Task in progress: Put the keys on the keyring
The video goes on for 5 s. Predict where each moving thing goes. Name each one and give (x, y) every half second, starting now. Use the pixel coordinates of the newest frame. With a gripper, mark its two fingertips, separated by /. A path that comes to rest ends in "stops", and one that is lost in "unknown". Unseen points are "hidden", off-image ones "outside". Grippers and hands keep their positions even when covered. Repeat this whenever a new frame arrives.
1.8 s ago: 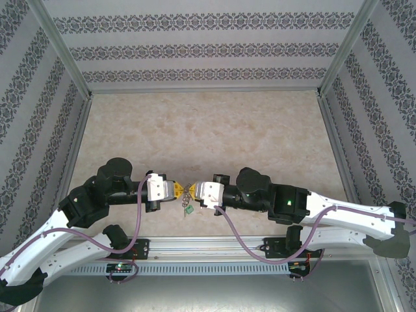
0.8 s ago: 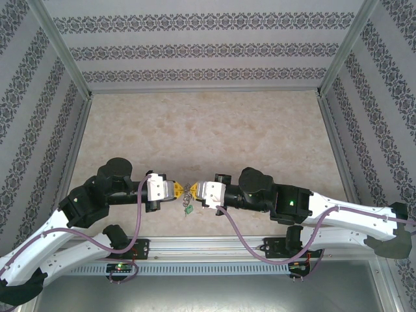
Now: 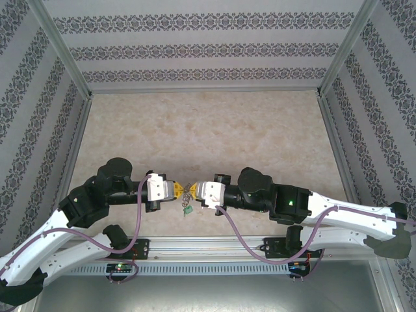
robot's right gripper: (191, 191)/(191, 190) (191, 191)/(191, 190) (191, 191)/(191, 190) (191, 191)/(191, 190) (191, 191)/(191, 191) (190, 191)/(190, 191) (188, 192)/(188, 192) (187, 191)/(187, 191) (188, 187)/(188, 186) (186, 190)/(188, 182) (188, 195)/(188, 189)

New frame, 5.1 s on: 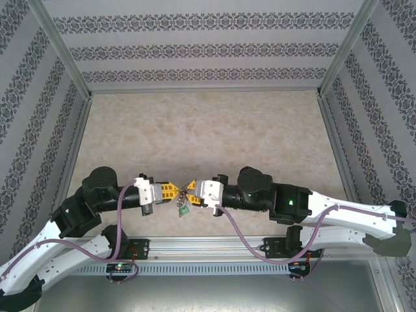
metal keyring holder with rings: (182, 196) (180, 196) (182, 194) (185, 191) (185, 191) (185, 191) (185, 190) (186, 189) stops
key with green tag: (183, 211) (179, 209) (182, 206) (185, 202) (186, 204) (187, 206) (188, 209) (188, 207) stops
robot's left gripper: (180, 191)/(180, 191) (180, 191)/(180, 191) (180, 190)/(181, 190) (172, 179)/(173, 188) (183, 180)/(183, 186) (185, 182)/(185, 188) (185, 182)/(186, 189) (185, 182)/(185, 190) (186, 183)/(186, 190) (187, 188)/(187, 188) (187, 187)/(187, 188)
robot's right gripper: (187, 195)/(188, 189) (185, 195)/(185, 189) (185, 191)/(185, 190) (193, 185)/(193, 185) (193, 193)/(193, 193) (193, 191)/(193, 190) (193, 191)/(193, 191) (194, 190)/(194, 189) (192, 190)/(192, 189) stops

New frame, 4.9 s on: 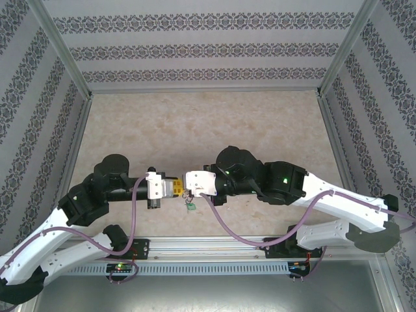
robot's left gripper: (186, 188)/(186, 188) (187, 185)/(187, 185) (188, 182)/(189, 185) (187, 183)/(187, 184) (187, 183)/(187, 183) (188, 178)/(188, 181) stops
robot's right gripper: (190, 188)/(190, 186) (190, 185)/(190, 182) (191, 183)/(191, 183) (190, 185)/(190, 181) (191, 181)/(191, 181) (190, 179)/(190, 179) (192, 184)/(192, 177) (191, 181)/(191, 180) (192, 181)/(192, 181) (191, 182)/(192, 178) (193, 179)/(193, 179)

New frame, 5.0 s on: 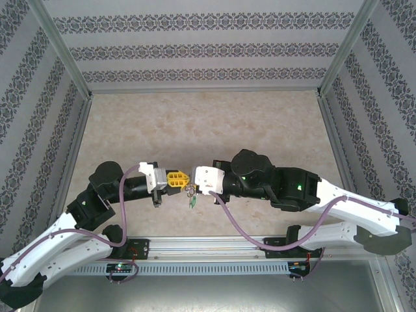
metal keyring holder with rings: (192, 181) (185, 183) (189, 181) (188, 180) (186, 182) (189, 181) (193, 180) (194, 183) (193, 182) (191, 181) (187, 174)
key with green tag: (192, 201) (192, 201) (192, 200) (190, 199) (189, 200) (190, 199) (191, 198) (192, 199) (196, 198) (198, 196) (196, 193)

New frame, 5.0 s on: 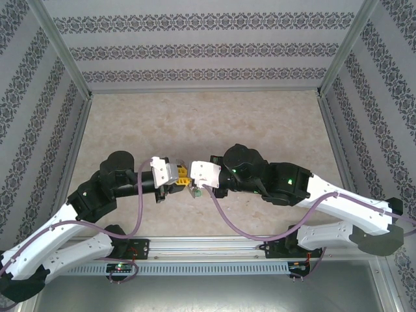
metal keyring holder with rings: (187, 174) (190, 180) (189, 188) (184, 196) (184, 196) (184, 197) (184, 197) (194, 183) (192, 181) (191, 181) (188, 183)
key with green tag: (196, 193) (195, 199) (192, 202) (190, 202) (191, 203) (191, 204) (190, 205) (202, 196) (194, 196) (193, 199) (191, 202)
robot's left gripper: (191, 176)/(192, 179) (189, 180)/(189, 181) (191, 182)/(191, 182) (191, 182)/(191, 183) (190, 185)/(190, 185) (190, 186)/(190, 187) (190, 187)/(190, 187) (188, 180)/(189, 190) (179, 174)/(180, 181) (188, 173)/(189, 179) (189, 174)/(190, 181)
robot's right gripper: (194, 175)/(194, 175) (192, 179)/(192, 177) (194, 181)/(194, 179) (194, 183)/(194, 183) (191, 186)/(192, 181) (191, 188)/(192, 182) (191, 187)/(191, 186) (195, 181)/(196, 181) (198, 177)/(198, 177) (197, 180)/(197, 180) (196, 183)/(196, 183)

